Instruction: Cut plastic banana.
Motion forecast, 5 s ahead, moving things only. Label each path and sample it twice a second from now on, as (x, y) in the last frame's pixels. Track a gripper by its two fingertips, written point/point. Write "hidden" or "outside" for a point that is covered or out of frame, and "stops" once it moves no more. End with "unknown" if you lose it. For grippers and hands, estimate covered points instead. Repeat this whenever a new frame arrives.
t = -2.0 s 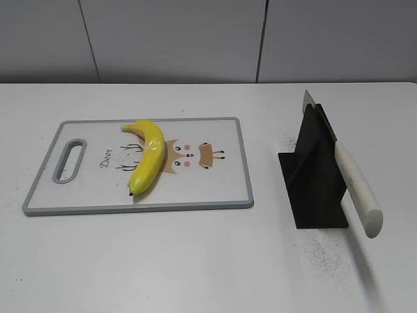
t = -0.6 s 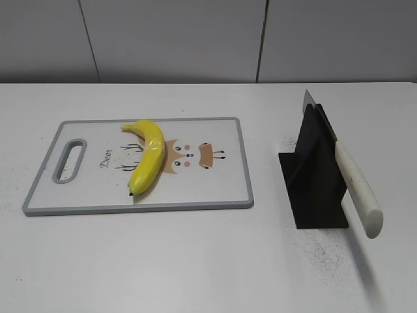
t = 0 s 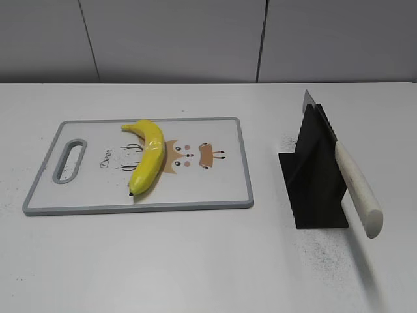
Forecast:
white-handled kitchen knife: (343, 161) (343, 161) (343, 161) (343, 161) (343, 161) (344, 160) (351, 152) (359, 136) (369, 104) (377, 59) (326, 45)
robot's right gripper: outside outside (399, 180)/outside (349, 177)/(395, 179) (332, 201)/(373, 202) (341, 204)/(354, 204) (353, 188)/(366, 189) (370, 173)/(383, 173) (387, 121)/(400, 121) (397, 74)/(411, 74) (342, 64)/(351, 60)

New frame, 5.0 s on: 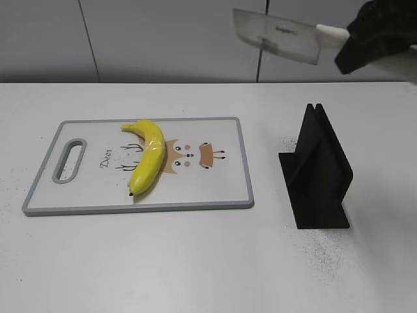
white-handled kitchen knife: (326, 45) (270, 50) (218, 71) (162, 87) (157, 89) (160, 88) (167, 101) (176, 116) (184, 132) (179, 94) (186, 80)
robot's left gripper: outside outside outside/(11, 76) (84, 62)/(86, 92) (97, 78)/(99, 99) (102, 96)/(103, 105) (109, 111)/(109, 112) (132, 143)/(132, 144) (132, 141)/(132, 142) (121, 105)/(121, 105) (114, 88)/(114, 89)
robot's right gripper: (342, 64)/(351, 60) (297, 62)/(302, 56) (261, 75)/(262, 68) (200, 90)/(200, 82) (199, 91)/(199, 84) (201, 90)/(200, 83) (210, 108)/(210, 101) (223, 150)/(223, 144) (224, 150)/(224, 144) (225, 107)/(225, 100) (223, 94)/(223, 87)

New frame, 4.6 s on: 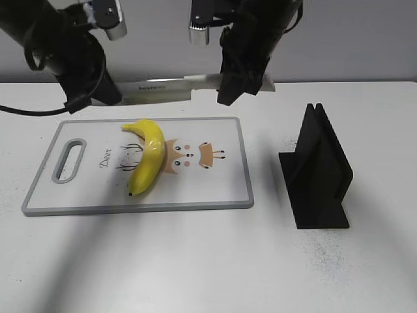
white-handled kitchen knife: (179, 89) (187, 79) (196, 69) (208, 59) (234, 51) (265, 75) (320, 83) (365, 92) (366, 101) (357, 111) (348, 121)
robot's left gripper: (119, 98)/(119, 99) (114, 86)/(114, 89) (110, 56)/(117, 88) (30, 30)/(62, 48) outside/(4, 89) outside outside outside stops
robot's right gripper: (225, 101)/(225, 94) (223, 95)/(223, 88) (226, 95)/(226, 88) (228, 65)/(234, 61) (245, 56)/(255, 55) (275, 90)/(285, 90) (339, 96)/(352, 95) (384, 119)/(399, 120) (374, 121)/(388, 122) (361, 131)/(375, 131) (347, 139)/(360, 139)

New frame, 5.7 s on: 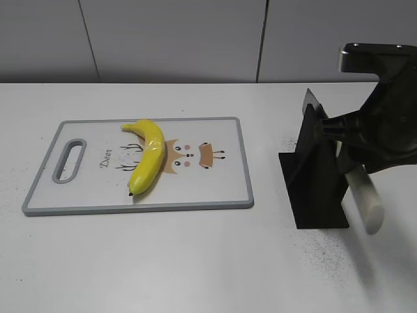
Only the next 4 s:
robot's right gripper: (344, 166)/(365, 166) (321, 141)/(365, 138) (366, 72)/(413, 56) outside outside outside stops

